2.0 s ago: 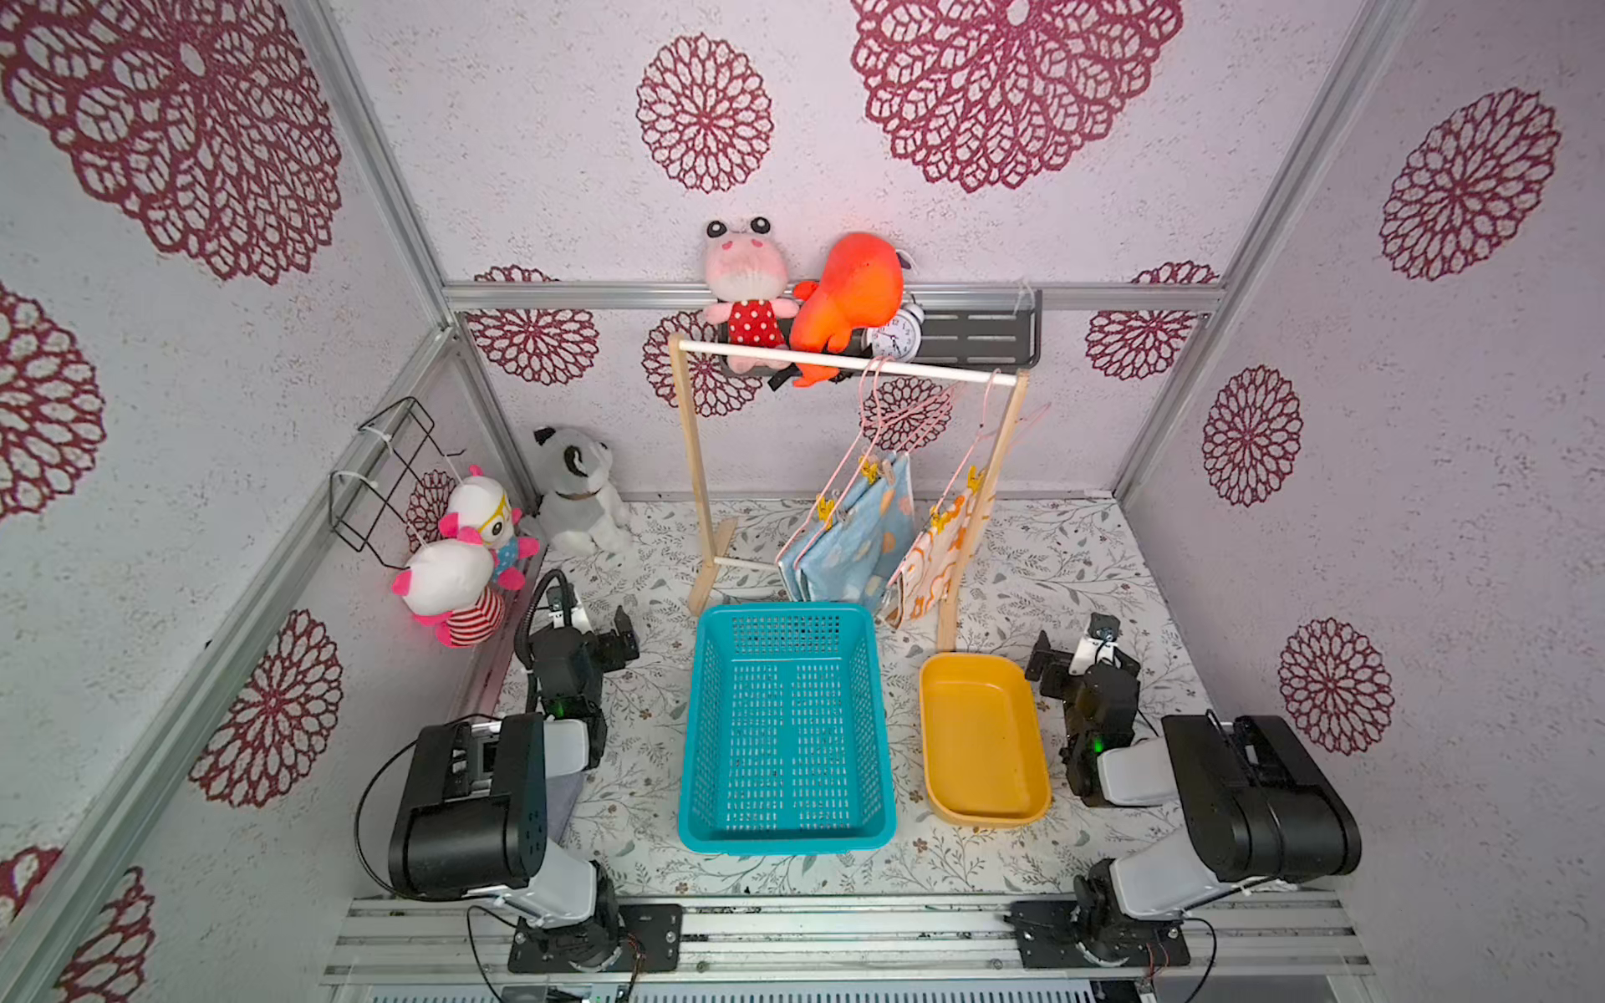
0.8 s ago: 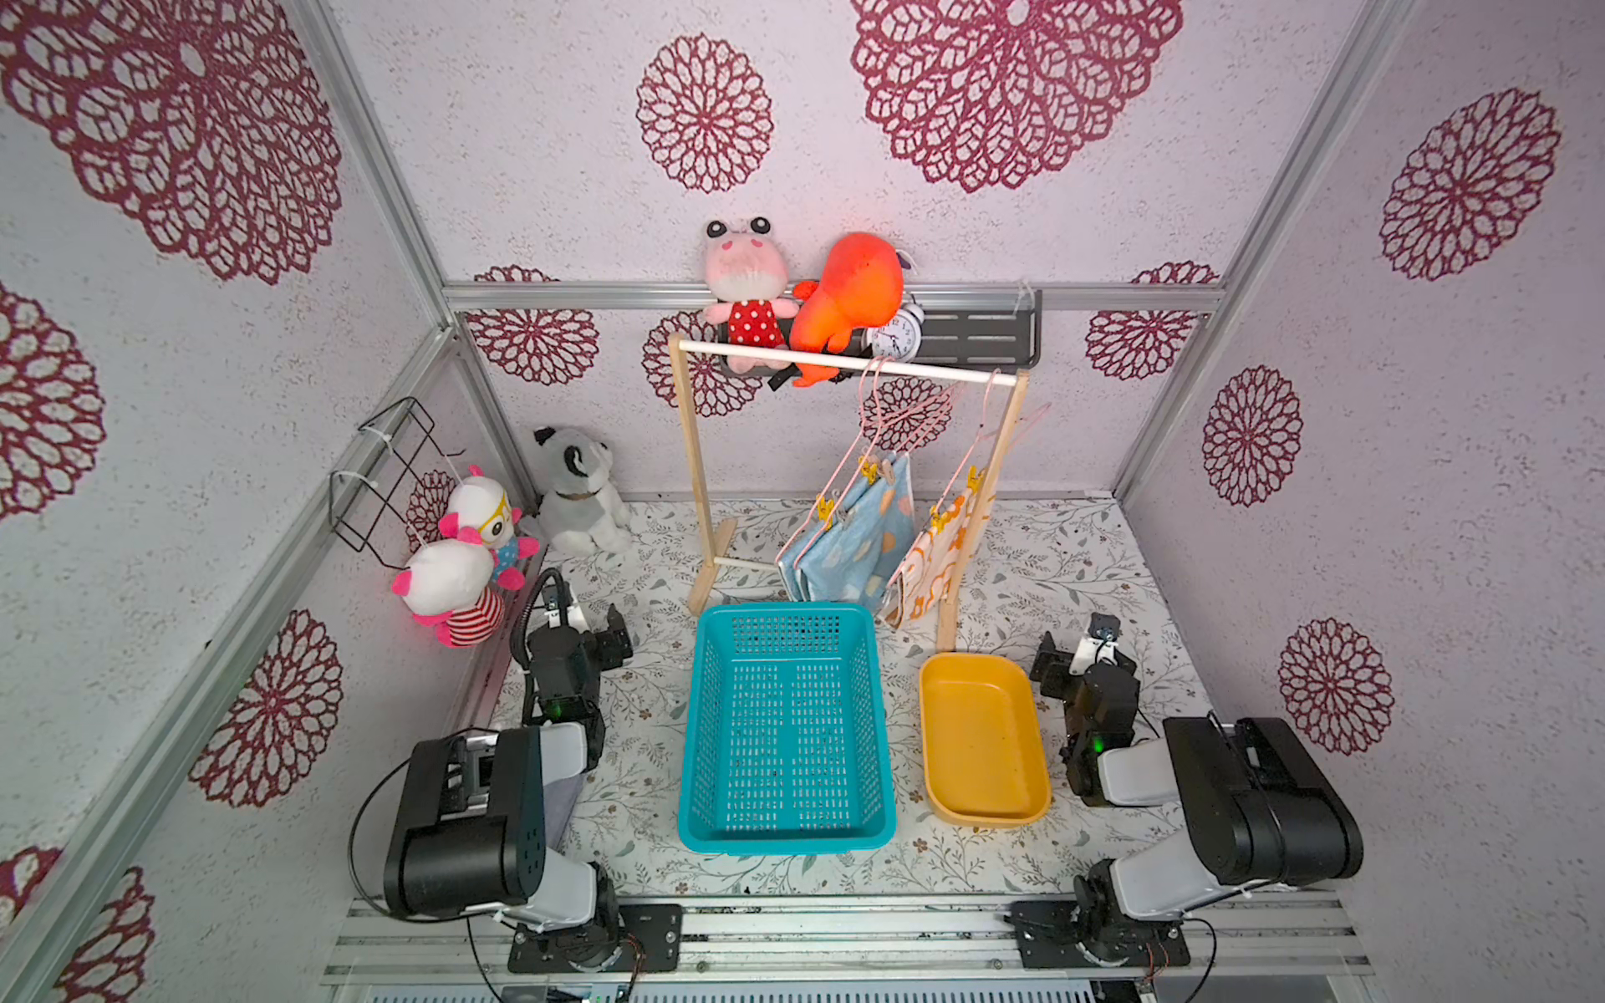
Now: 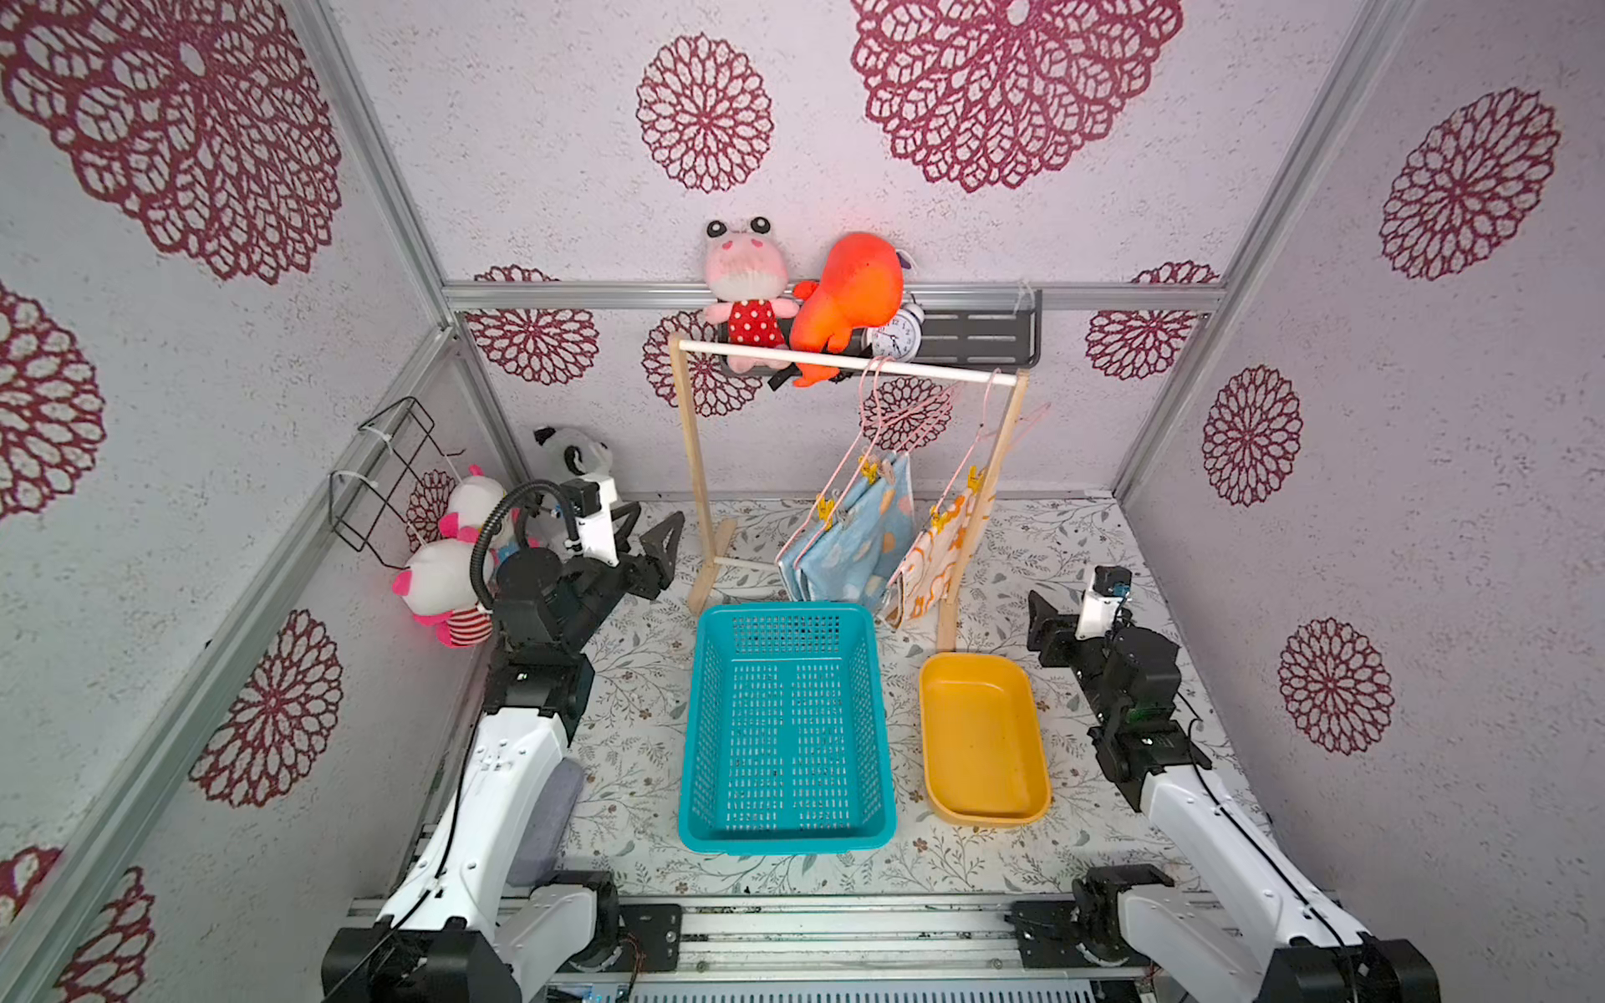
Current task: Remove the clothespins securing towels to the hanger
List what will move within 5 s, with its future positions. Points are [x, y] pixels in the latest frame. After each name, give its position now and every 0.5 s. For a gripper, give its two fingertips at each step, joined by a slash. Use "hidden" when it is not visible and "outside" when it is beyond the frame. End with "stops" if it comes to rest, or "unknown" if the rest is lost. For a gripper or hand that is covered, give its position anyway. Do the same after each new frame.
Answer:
robot's left gripper: [641, 507]/[682, 517] [732, 450]/[754, 463] [800, 436]/[815, 448] [836, 421]/[851, 432] [853, 414]/[868, 424] [850, 438]/[869, 451] [840, 415]/[866, 436] [843, 396]/[869, 414] [847, 407]/[868, 421] [853, 419]/[875, 434] [851, 434]/[874, 451]
robot's right gripper: [1031, 595]/[1080, 595] [1006, 610]/[1041, 605] stops

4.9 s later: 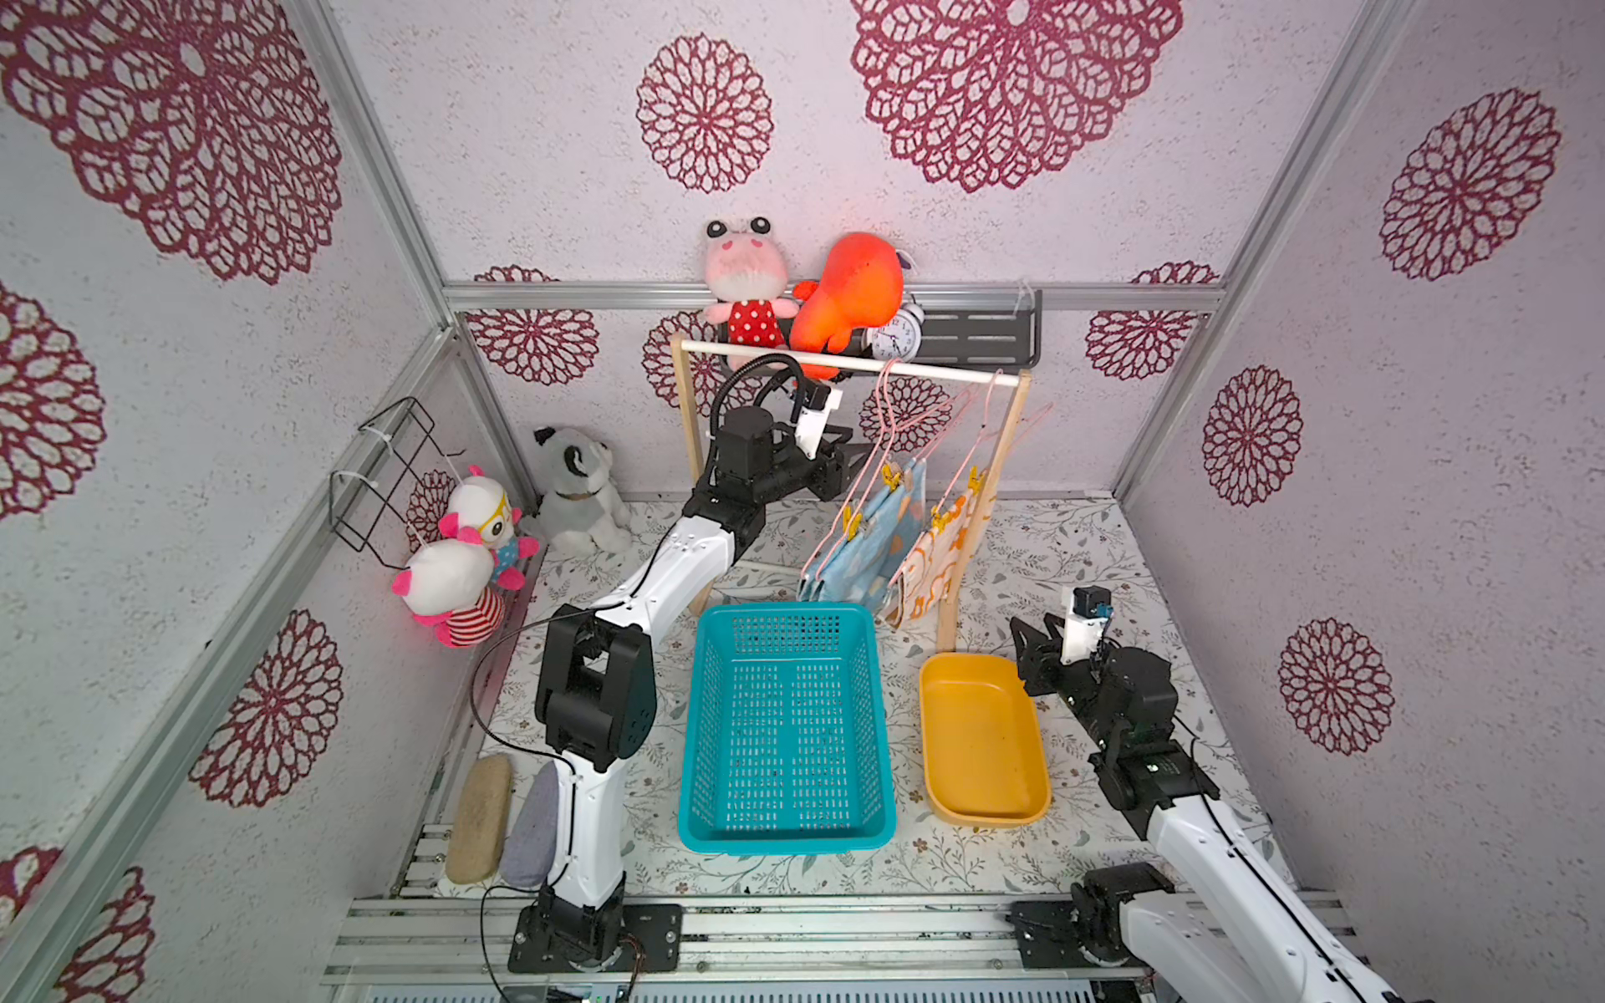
pink wire hanger: [863, 471] [852, 468] [849, 466] [850, 466] [847, 463] [848, 461] [830, 461] [787, 461] [749, 496] [710, 532] [727, 569]
light blue towel: [858, 537] [847, 531] [844, 529] [846, 529] [843, 528] [848, 534] [820, 532] [785, 527] [729, 582] [672, 637] [690, 678]
yellow clothespin: [890, 474] [880, 470] [875, 469] [876, 469] [873, 466] [883, 469] [858, 466] [823, 456] [774, 504] [725, 552] [752, 605]
yellow clothespin: [850, 519] [834, 514] [829, 512] [830, 512] [826, 507] [830, 507] [810, 507] [772, 496] [716, 549] [659, 602] [681, 643]
robot's left gripper: [854, 433]/[876, 449] [851, 426]/[874, 443] [861, 398]/[882, 415] [864, 413]/[882, 427] [869, 415]/[881, 424] [877, 420]/[880, 422] [854, 421]/[858, 423] [817, 403]/[820, 405] [733, 410]/[736, 412] [706, 486]/[709, 487] [737, 538]/[740, 539]
robot's right gripper: [1012, 621]/[1042, 617] [1012, 621]/[1043, 617] [1012, 621]/[1042, 617] [1012, 621]/[1042, 617] [1013, 620]/[1044, 616] [1015, 618]/[1046, 614] [1014, 620]/[1044, 616] [1008, 602]/[1038, 597] [958, 584]/[987, 570] [882, 584]/[905, 558] [815, 625]/[829, 591]

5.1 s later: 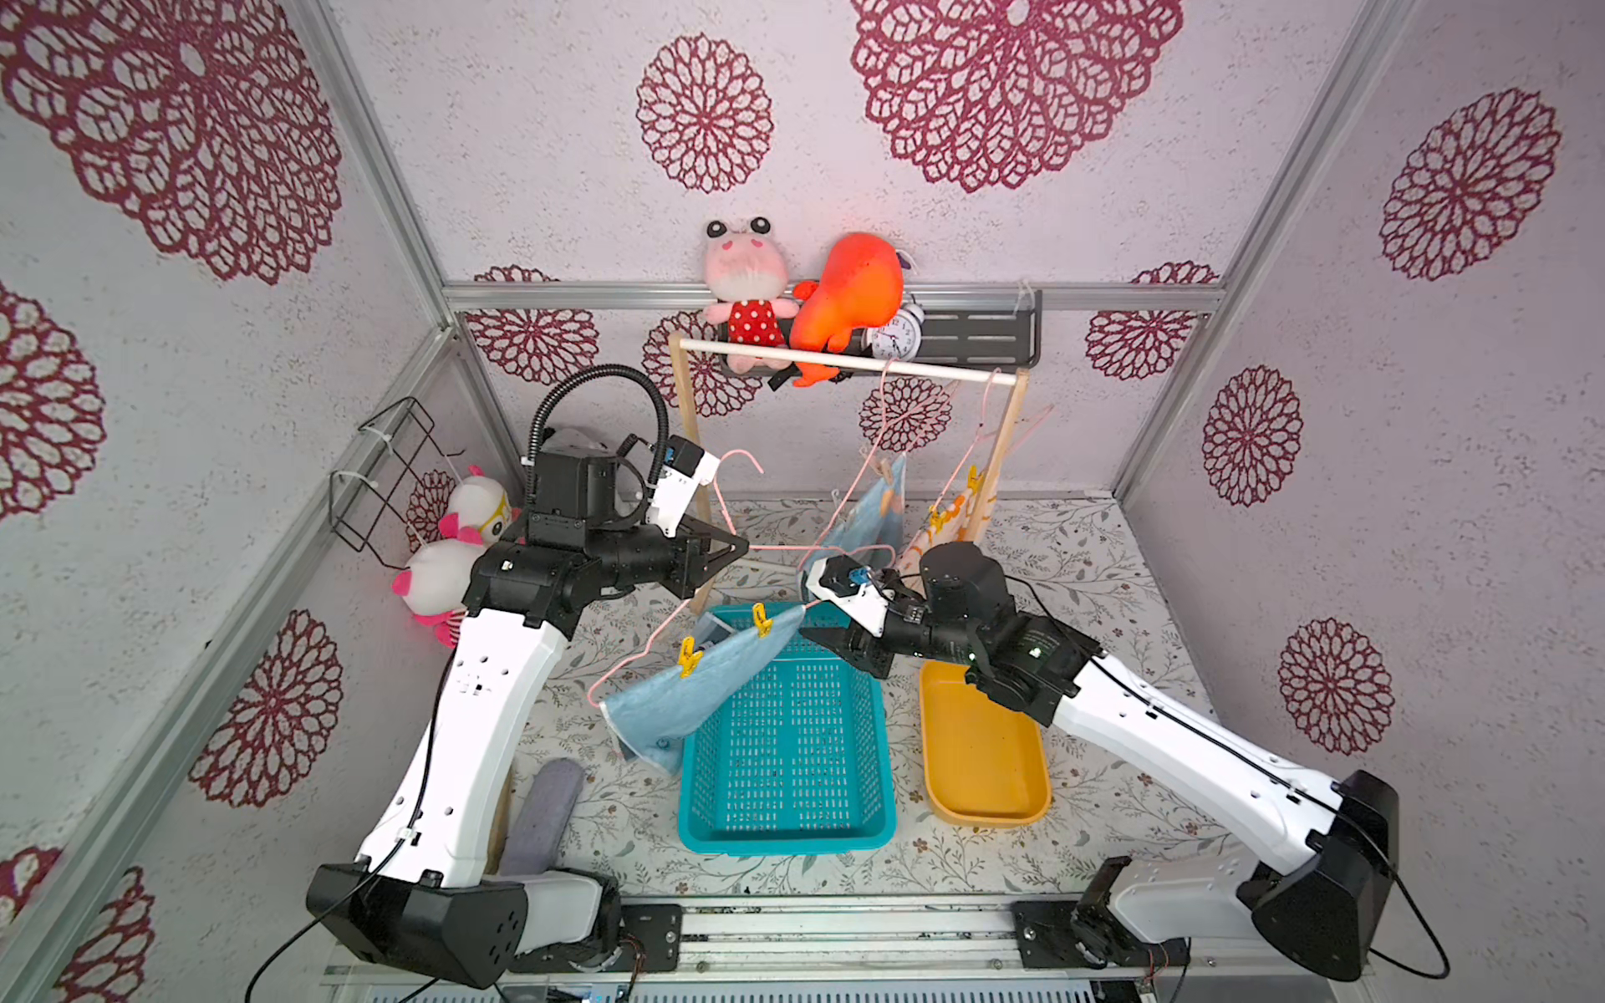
pink wire hanger: [732, 579] [744, 586] [751, 591] [754, 598] [755, 601] [755, 602] [755, 605] [755, 607] [754, 606] [750, 599] [745, 589]
yellow clothespin: [760, 619] [773, 625] [781, 630] [785, 641] [785, 646] [784, 651] [783, 658] [786, 665] [792, 650] [862, 666] [956, 691]
robot's left gripper: [745, 546]/[747, 547] [757, 550]/[759, 551] [772, 562]/[774, 564] [778, 571]/[779, 573] [779, 576]/[781, 578] [781, 578]/[782, 580] [782, 582]/[783, 584] [783, 583]/[784, 584] [780, 581]/[781, 583] [765, 567]/[767, 569] [758, 558]/[761, 559]
robot's right gripper: [802, 632]/[814, 598] [774, 647]/[784, 614] [773, 647]/[779, 616] [780, 657]/[783, 632] [781, 666]/[782, 641] [784, 662]/[784, 638] [779, 666]/[779, 646] [779, 661]/[779, 653] [795, 634]/[795, 629] [876, 659]/[877, 656] [970, 684]/[972, 683]

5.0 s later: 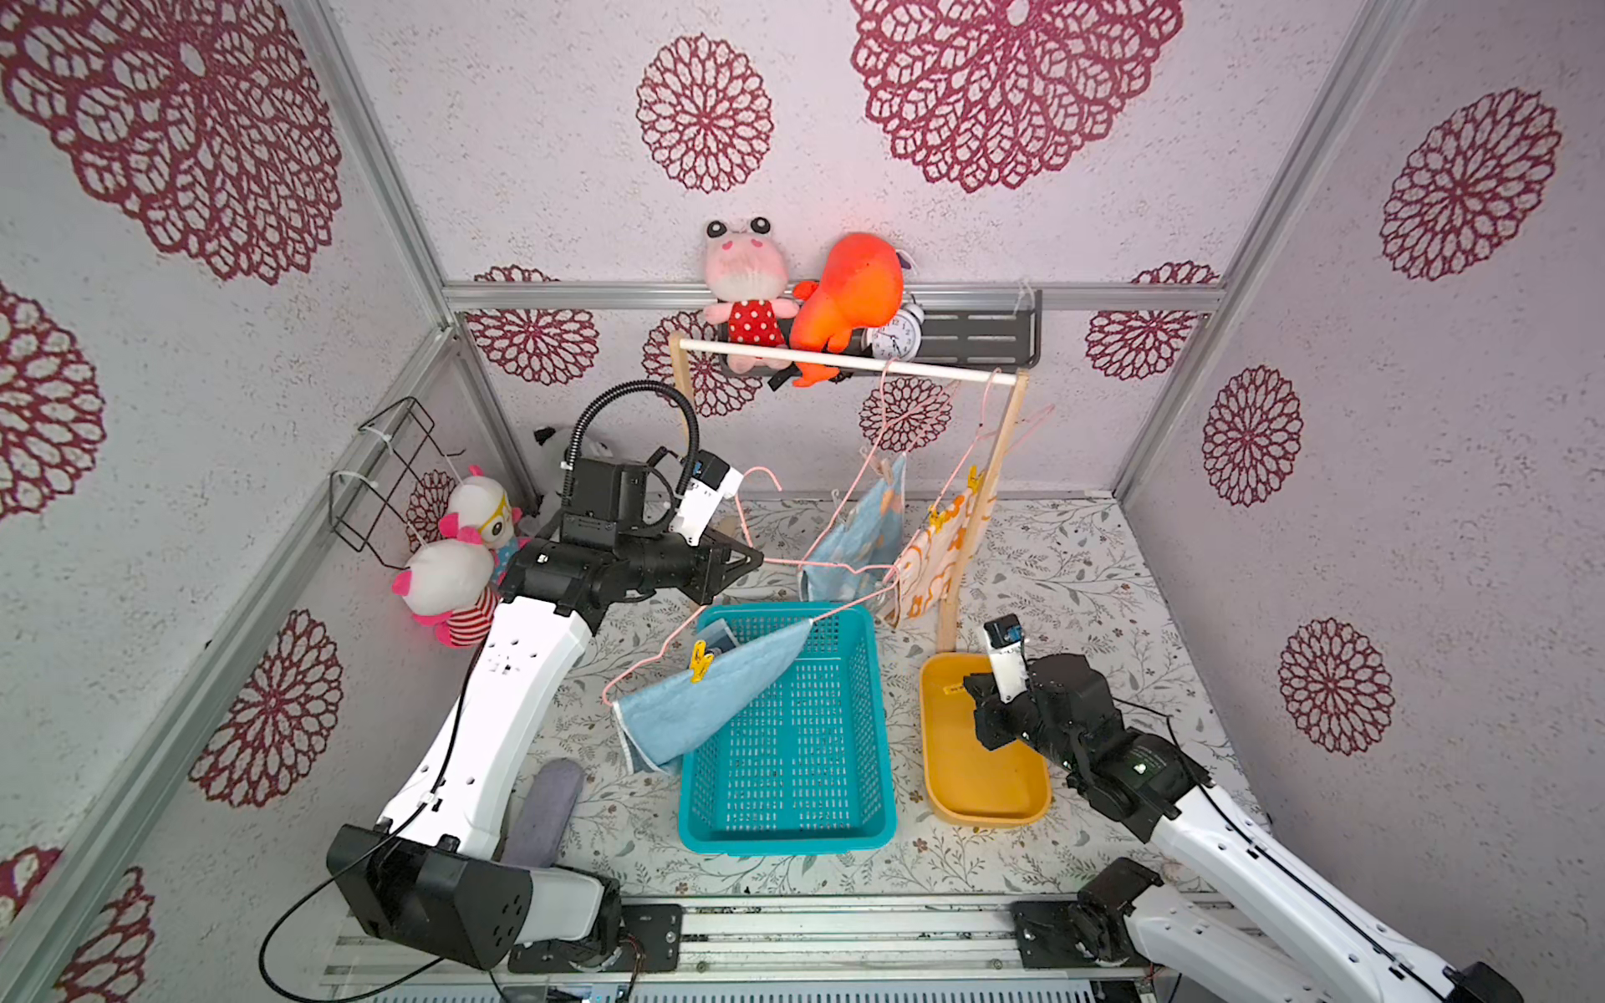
pink wire hanger: [745, 589] [745, 589] [745, 589] [745, 589] [749, 591] [760, 598] [765, 602] [765, 602] [766, 603] [769, 606] [776, 613]
yellow clothespin: [700, 659] [700, 659] [700, 659] [700, 660] [704, 662] [715, 666] [720, 670] [721, 673] stops
robot's left gripper: [758, 558]/[761, 559] [759, 557]/[761, 559] [759, 558]/[762, 559] [760, 558]/[762, 559] [765, 561]/[767, 562] [781, 568]/[783, 570] [788, 573]/[790, 574] [788, 573]/[790, 574] [787, 572]/[789, 574] [790, 577]/[792, 578] [803, 593]/[805, 595]
robot's right gripper: [967, 681]/[969, 680] [970, 701]/[972, 701] [959, 698]/[977, 697] [958, 696]/[984, 694] [922, 645]/[945, 632] [795, 649]/[807, 624] [746, 666]/[752, 639] [725, 687]/[726, 663] [727, 714]/[727, 690] [750, 707]/[753, 673] [740, 694]/[743, 659]

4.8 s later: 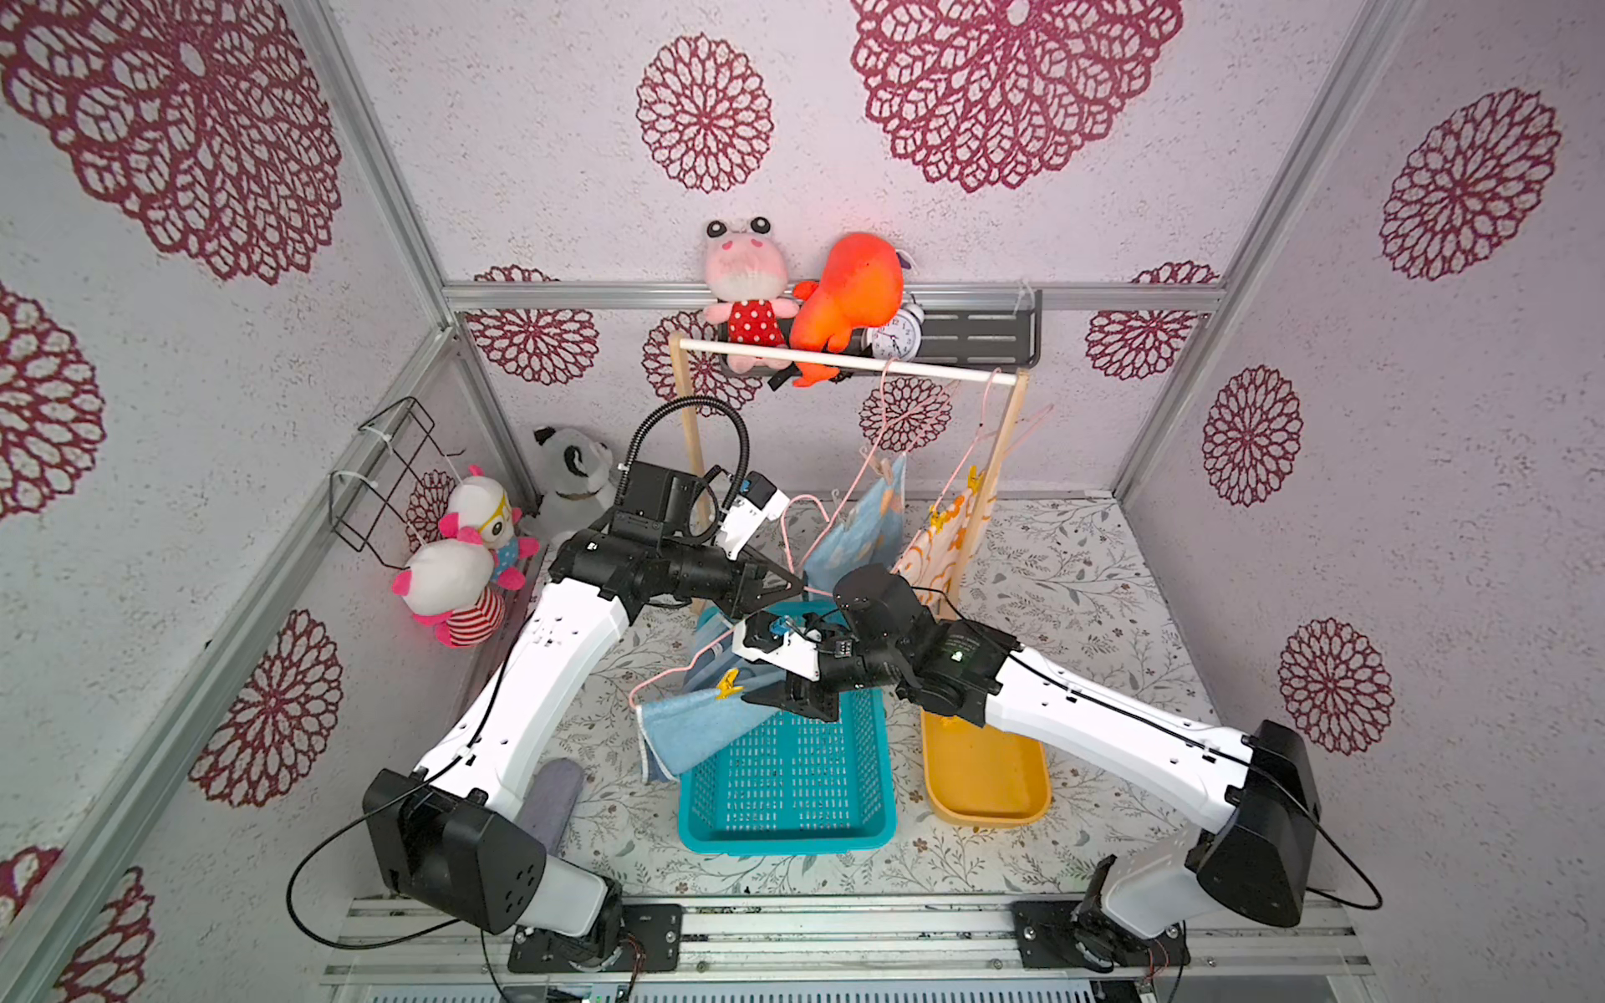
yellow clothespin: [727, 682] [727, 687] [730, 687] [727, 695] [733, 688] [743, 676] [836, 664] [931, 678] [984, 690] [999, 692] [992, 720]
robot's right gripper: [746, 696]/[750, 662] [734, 696]/[736, 664] [731, 697]/[731, 673] [731, 692]/[731, 680] [733, 684]/[733, 679] [750, 662]/[750, 659] [839, 660]/[841, 657] [950, 670]/[952, 669] [1003, 691]/[1005, 691] [1011, 694]/[1020, 697] [1003, 690]/[1023, 696]

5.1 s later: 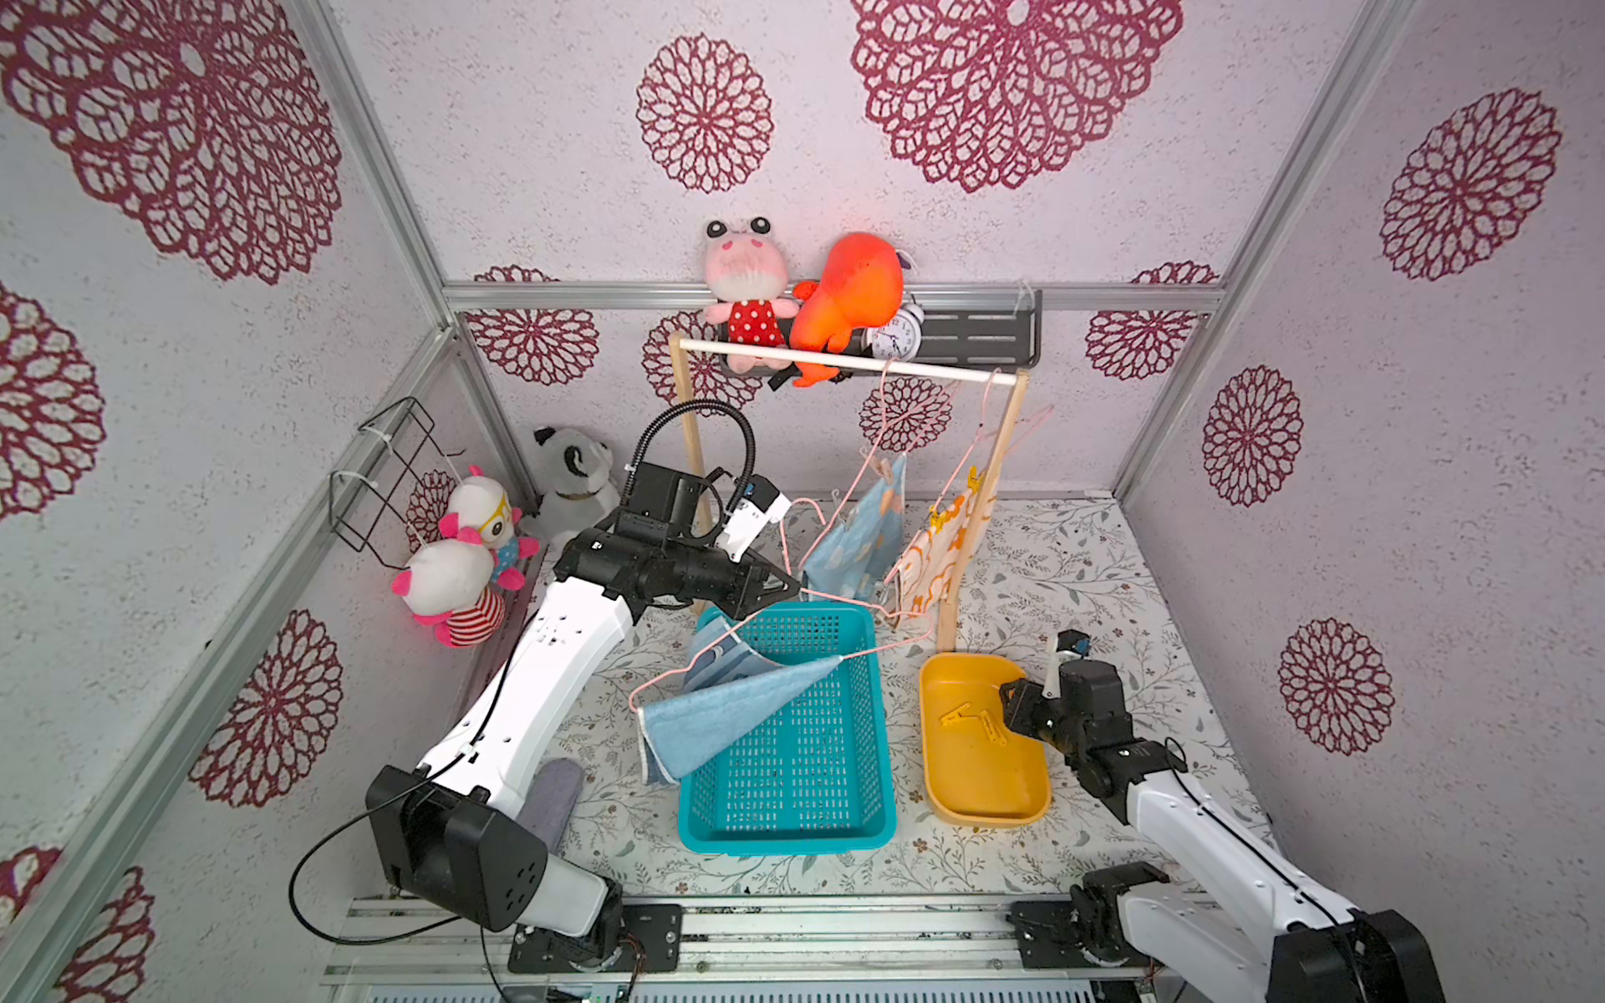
light blue towel: [727, 702] [727, 702] [727, 702] [727, 700] [725, 697] [722, 695] [727, 695] [752, 686] [781, 669] [817, 645] [823, 637]
robot's right gripper: [1003, 689]/[1024, 696] [990, 651]/[1010, 650] [907, 667]/[922, 657] [846, 677]/[858, 665] [822, 670]/[833, 658] [815, 659]/[819, 655] [827, 664]/[827, 663] [840, 646]/[840, 645] [830, 599]/[831, 598] [826, 557]/[827, 556] [835, 541]/[835, 539]

